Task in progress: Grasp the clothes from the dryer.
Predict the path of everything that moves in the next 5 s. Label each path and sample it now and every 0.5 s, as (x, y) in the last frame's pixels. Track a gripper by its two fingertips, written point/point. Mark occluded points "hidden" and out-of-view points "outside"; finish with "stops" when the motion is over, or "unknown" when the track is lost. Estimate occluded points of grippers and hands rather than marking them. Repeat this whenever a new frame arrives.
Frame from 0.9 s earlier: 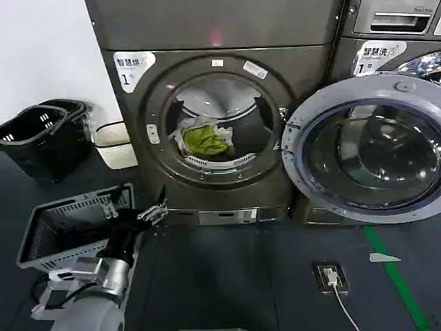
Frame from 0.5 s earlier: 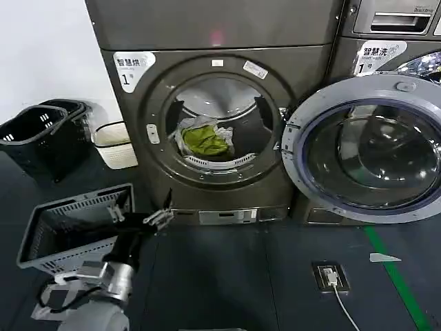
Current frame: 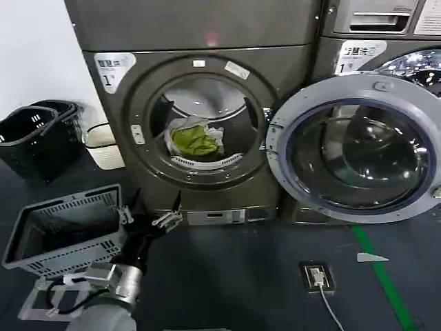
green garment: (194, 141) (183, 141) (172, 141) (172, 144) (170, 150) (169, 158) (166, 166) (165, 176) (164, 188) (164, 197) (163, 200)
light grey garment: (194, 137) (185, 138) (174, 139) (173, 142) (172, 148) (170, 157) (168, 166) (167, 177) (167, 190) (166, 201) (165, 205)
black two-finger gripper: (139, 188)/(181, 190) (134, 188)/(175, 190) (125, 190)/(166, 191) (119, 190)/(161, 192) (119, 189)/(162, 191) (118, 189)/(160, 190) (117, 189)/(160, 191) (116, 190)/(160, 192) (115, 189)/(159, 191) (114, 188)/(158, 191) (128, 176)/(168, 178)

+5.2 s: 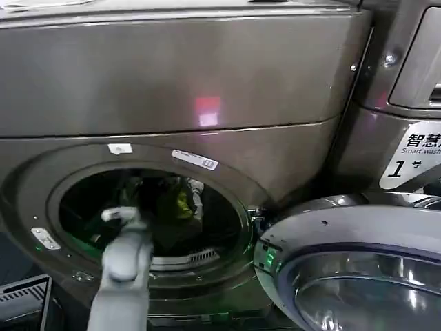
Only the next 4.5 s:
green garment: (163, 200) (163, 200) (163, 200) (164, 201) (165, 202) (178, 199) (184, 193) (181, 188) stops
light grey garment: (165, 205) (165, 205) (165, 205) (166, 206) (167, 207) (179, 206) (186, 205) (184, 204) stops
black two-finger gripper: (138, 168)/(175, 170) (153, 161)/(185, 164) (154, 179)/(184, 183) (155, 196)/(178, 200) (165, 200)/(173, 202) (174, 187)/(179, 189) (175, 175)/(180, 177) (172, 169)/(176, 170) (169, 167)/(174, 169) (168, 167)/(173, 168)

